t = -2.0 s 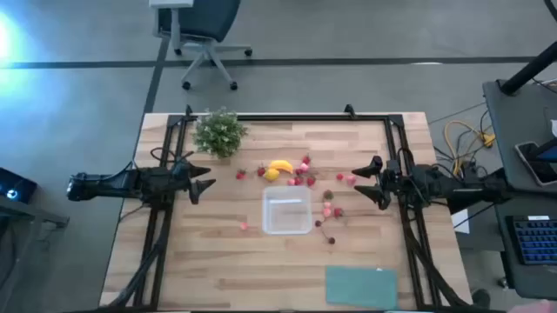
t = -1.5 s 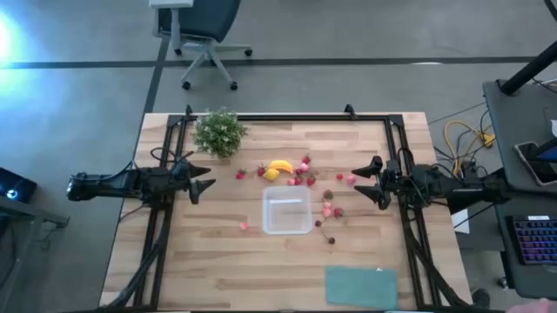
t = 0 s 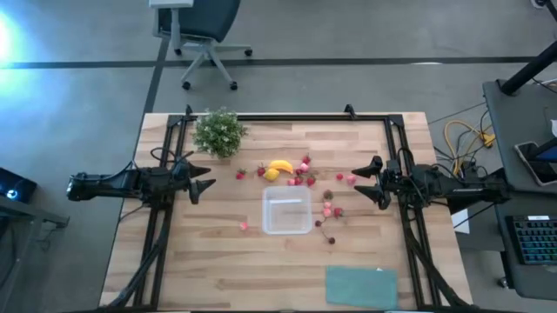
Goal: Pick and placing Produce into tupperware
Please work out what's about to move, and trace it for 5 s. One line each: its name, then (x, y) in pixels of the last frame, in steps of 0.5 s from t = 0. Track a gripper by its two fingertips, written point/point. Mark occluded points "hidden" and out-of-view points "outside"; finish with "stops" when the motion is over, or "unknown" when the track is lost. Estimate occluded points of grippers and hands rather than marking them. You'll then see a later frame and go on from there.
robot's right gripper: (354, 186)/(351, 172) (354, 186)/(351, 172) (354, 186)/(351, 172) (354, 185)/(352, 171) (364, 150)/(362, 149) (374, 142)/(369, 142) (389, 133)/(380, 132) (350, 139)/(360, 139) (358, 175)/(375, 175) (347, 180)/(363, 178) (350, 182)/(363, 178)

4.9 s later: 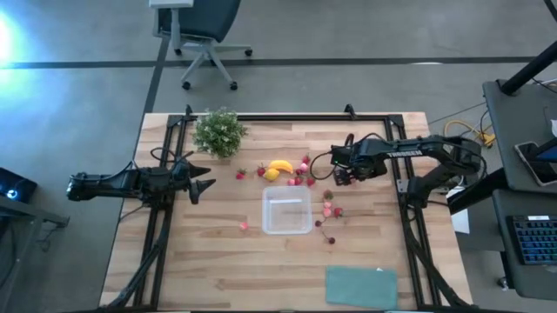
pink toy peach: (352, 179) (352, 179) (352, 179) hidden hidden (272, 217) stops
robot's left gripper: (211, 171)/(216, 181) (211, 171)/(216, 181) (211, 171)/(216, 181) (211, 171)/(216, 181) (211, 171)/(216, 181) (211, 171)/(216, 181) (211, 169)/(216, 180) (210, 158)/(216, 171) (208, 149)/(215, 162) (205, 146)/(207, 150) (198, 138)/(200, 141)
robot's right gripper: (349, 182)/(363, 178) (350, 182)/(359, 178) (350, 182)/(355, 180) (321, 189)/(324, 185) (302, 206)/(304, 200) (304, 194)/(309, 181) (324, 181)/(331, 170) (328, 178)/(337, 168) (326, 177)/(334, 167) stops

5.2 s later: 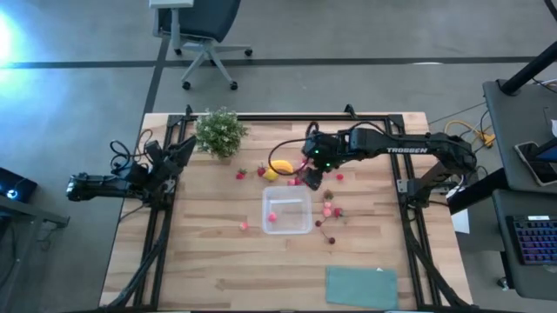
red toy strawberry: (240, 175) (240, 175) (240, 175) (240, 175) (240, 175) (240, 175) (242, 174) (246, 172) (259, 183) hidden (287, 225)
robot's left gripper: (199, 139)/(200, 142) (215, 150)/(218, 154) (226, 167)/(231, 179) (230, 179)/(235, 191) (237, 173)/(243, 183) (240, 169)/(245, 179) (242, 172)/(247, 181) (246, 171)/(249, 176) (264, 182)/(266, 188) (285, 211)/(288, 218) (276, 201)/(280, 213)
robot's right gripper: (303, 173)/(310, 163) (305, 154)/(311, 145) (337, 135)/(345, 129) (336, 145)/(344, 140) (337, 143)/(345, 137) (338, 143)/(346, 136) (338, 143)/(346, 136) (338, 143)/(346, 136) (337, 149)/(345, 141) (339, 158)/(345, 150) (362, 180)/(367, 170)

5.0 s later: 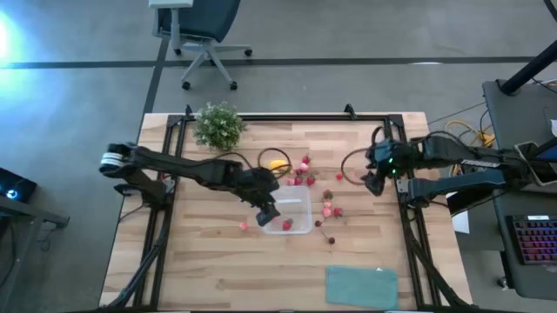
small red berry: (339, 177) hidden hidden hidden hidden hidden hidden (315, 204) (321, 192) (322, 190) hidden
robot's left gripper: (276, 201)/(280, 213) (264, 183)/(269, 193) (261, 179)/(266, 189) (259, 177)/(264, 186) (259, 176)/(264, 185) (256, 176)/(262, 185) (246, 181)/(253, 191) (236, 185)/(244, 195) (236, 188)/(243, 198) (235, 186)/(243, 196) (235, 178)/(244, 188)
robot's right gripper: (362, 180)/(367, 170) (349, 183)/(356, 175) (337, 179)/(345, 172) (337, 181)/(343, 175) (336, 179)/(339, 175) (325, 190)/(327, 186) (304, 206)/(306, 197) (324, 201)/(326, 190) (321, 199)/(324, 188) (324, 193)/(327, 182) (322, 194)/(323, 183)

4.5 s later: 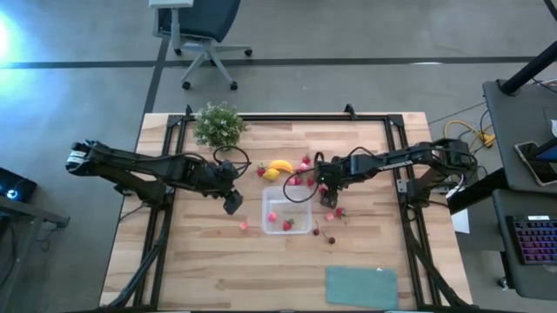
small red berry: (322, 190) hidden hidden hidden hidden hidden hidden hidden hidden hidden (302, 206)
robot's right gripper: (324, 193)/(327, 182) (322, 194)/(323, 183) (321, 194)/(322, 184) (321, 191)/(322, 186) (317, 192)/(319, 184) (314, 192)/(316, 182) (314, 191)/(315, 184) (312, 186)/(313, 181) (313, 178)/(315, 172) (304, 198)/(305, 192) (294, 205)/(297, 195)

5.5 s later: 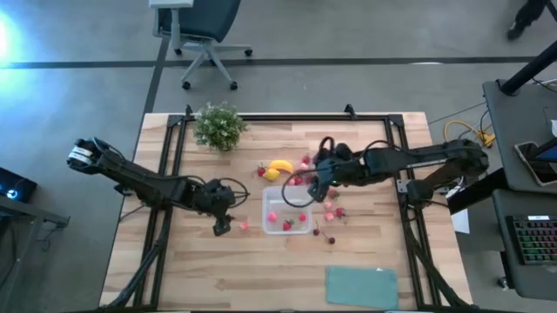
pink toy peach: (244, 226) (244, 226) (244, 226) (245, 226) (245, 225) (248, 217) (261, 207) (278, 206) (295, 205) stops
robot's left gripper: (233, 205)/(236, 218) (236, 214)/(238, 227) (242, 219)/(244, 233) (246, 219)/(248, 232) (246, 222)/(247, 229) (247, 218)/(247, 221) (271, 205)/(270, 210) (273, 199)/(273, 212) (254, 191)/(256, 203) (244, 192)/(247, 204) (243, 189)/(246, 201)
robot's right gripper: (311, 177)/(319, 165) (334, 180)/(344, 168) (343, 183)/(352, 173) (344, 183)/(354, 173) (345, 183)/(354, 173) (345, 183)/(354, 173) (345, 184)/(354, 174) (352, 199)/(359, 188) (347, 208)/(352, 195) (344, 213)/(347, 201) (340, 216)/(343, 203)

